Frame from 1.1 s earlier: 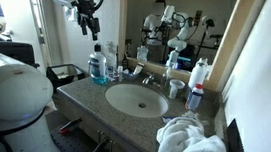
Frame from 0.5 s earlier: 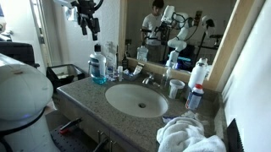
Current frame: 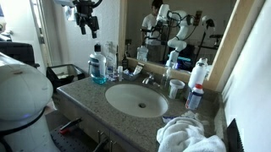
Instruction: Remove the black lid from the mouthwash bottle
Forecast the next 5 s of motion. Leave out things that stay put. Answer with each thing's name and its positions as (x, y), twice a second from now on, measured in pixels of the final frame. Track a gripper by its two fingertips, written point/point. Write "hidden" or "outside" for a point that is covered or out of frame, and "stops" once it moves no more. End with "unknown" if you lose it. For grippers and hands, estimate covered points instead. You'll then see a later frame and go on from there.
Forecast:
black bottle lid: (97, 48) (97, 48) (97, 48) (97, 48) (97, 48) (97, 48) (98, 47) (99, 44) (101, 39) (102, 37) (95, 47)
gripper: (95, 38)/(85, 34) (101, 37)/(91, 36) (103, 42)/(93, 41) (103, 45)/(93, 44) (103, 46)/(93, 45) (100, 48)/(95, 47) (100, 48)/(95, 47) (101, 44)/(96, 43) (104, 38)/(99, 38) (104, 35)/(99, 35) (98, 46)/(94, 45)

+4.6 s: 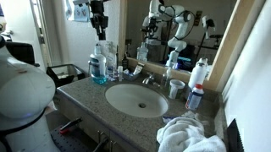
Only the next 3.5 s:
black bottle lid: (102, 37) (94, 50) (94, 65) (93, 75) (92, 83) (91, 85) stops
gripper: (104, 36)/(99, 35) (96, 50)/(92, 48) (96, 66)/(92, 63) (95, 76)/(92, 74) (94, 83)/(91, 80) (93, 86)/(89, 81) (96, 81)/(89, 76) (99, 65)/(91, 60)

